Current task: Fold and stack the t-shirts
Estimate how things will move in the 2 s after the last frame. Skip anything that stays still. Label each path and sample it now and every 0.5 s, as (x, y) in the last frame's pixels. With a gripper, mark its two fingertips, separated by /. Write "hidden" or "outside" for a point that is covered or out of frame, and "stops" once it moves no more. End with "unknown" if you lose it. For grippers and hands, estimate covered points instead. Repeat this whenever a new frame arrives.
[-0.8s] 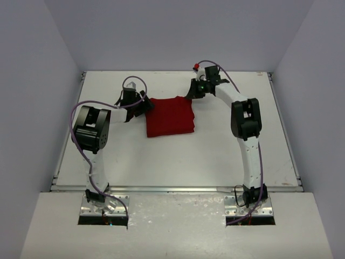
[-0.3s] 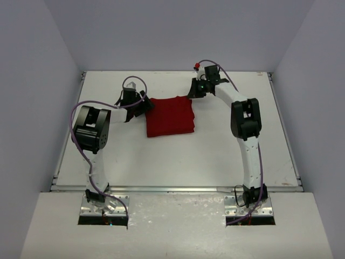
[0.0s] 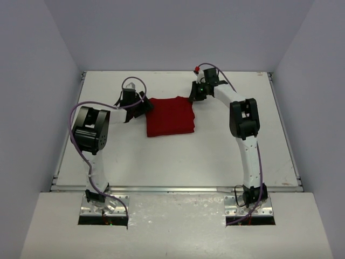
left gripper: (148, 100)/(153, 107) (132, 85)/(143, 100) (98, 92)/(118, 110) (87, 115)/(108, 132) (80, 118)/(103, 133)
right gripper: (189, 100)/(193, 101) (189, 92)/(201, 91) (210, 120)/(223, 119) (238, 156)/(250, 157) (240, 160)/(252, 161)

